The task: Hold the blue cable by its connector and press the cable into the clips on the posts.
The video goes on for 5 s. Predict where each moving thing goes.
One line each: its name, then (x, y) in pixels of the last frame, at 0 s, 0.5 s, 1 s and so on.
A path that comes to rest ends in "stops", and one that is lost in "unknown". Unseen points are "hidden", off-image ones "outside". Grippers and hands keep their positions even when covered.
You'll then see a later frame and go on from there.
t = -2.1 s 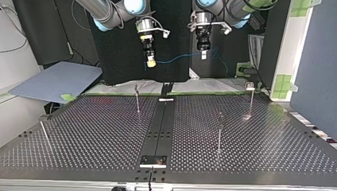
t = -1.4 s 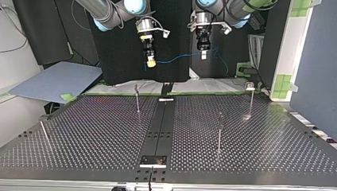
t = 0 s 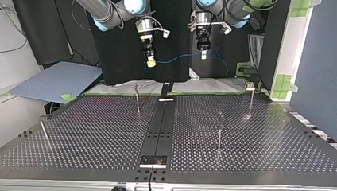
blue cable: (198, 54) (198, 54) (198, 54) (198, 54) (199, 56) (201, 56) (203, 57) (205, 59) (206, 65) (207, 75) (209, 83)
robot's left gripper: (204, 58) (204, 58) (204, 58) (204, 58) (210, 60) (222, 59) (226, 61) (227, 63) (228, 73) (226, 86) (225, 97)
robot's right gripper: (152, 63) (152, 63) (152, 63) (152, 63) (153, 59) (152, 56) (154, 63) (155, 68) (159, 70) (162, 76) (164, 77)

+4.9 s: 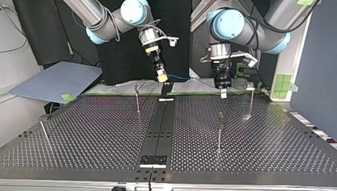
blue cable: (208, 84) (211, 82) (214, 79) (216, 79) (217, 83) (218, 89) (218, 93) (218, 98) (218, 103) (218, 106) (220, 109)
robot's left gripper: (224, 97) (230, 94) (230, 88) (229, 82) (233, 92) (235, 95) (234, 100) (235, 107) (234, 109) (232, 113) (234, 116)
robot's right gripper: (163, 77) (167, 78) (174, 85) (178, 85) (179, 92) (178, 98) (176, 100) (177, 105) (171, 111) (173, 113) (179, 116)

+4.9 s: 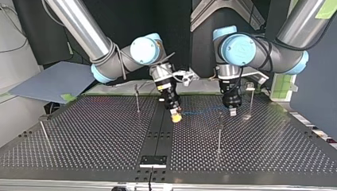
blue cable: (220, 108) (221, 111) (221, 112) (221, 113) (221, 115) (220, 118) (220, 119) (220, 119) (219, 118) (219, 116) (218, 115)
robot's left gripper: (234, 115) (233, 120) (236, 126) (235, 130) (239, 133) (240, 134) (240, 133) (237, 129) (237, 127) (238, 118) (233, 109)
robot's right gripper: (178, 115) (179, 119) (181, 122) (179, 128) (174, 133) (172, 134) stops

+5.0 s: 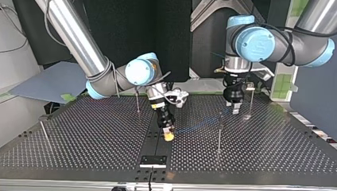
blue cable: (218, 115) (217, 116) (216, 117) (216, 117) (215, 118) stops
robot's left gripper: (233, 109) (227, 107) (225, 107) (225, 107) (224, 107) (221, 108) (213, 103) (206, 102) (199, 110) (197, 122) (199, 122)
robot's right gripper: (171, 133) (171, 133) (171, 133) (171, 133) (170, 131) (160, 130) (156, 131) stops

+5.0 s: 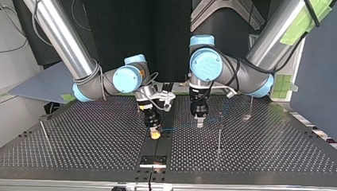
blue cable: (213, 120) (213, 120) (213, 120) (212, 119) (211, 119) (209, 118) (208, 117) (207, 116) (206, 114) (206, 112) (205, 110)
robot's left gripper: (199, 122) (202, 127) (206, 130) (209, 131) (207, 131) (198, 132) (183, 120) (169, 108) (164, 103) (158, 97) (152, 89)
robot's right gripper: (157, 131) (157, 131) (157, 131) (157, 131) (156, 131) (145, 122) (134, 115) (135, 105) (133, 93) (127, 86) (125, 84)

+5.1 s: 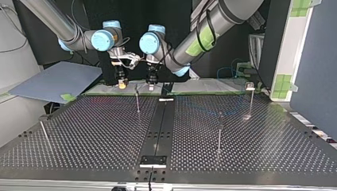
robot's left gripper: (151, 89) (150, 90) (153, 84) (155, 78) (151, 81) (147, 84) (146, 86) (145, 89) (144, 89) (145, 93) (146, 99)
robot's right gripper: (124, 83) (123, 81) (120, 81) (119, 81) (116, 82) (115, 84) (113, 87) (109, 89) (108, 92) (108, 93) (110, 93)

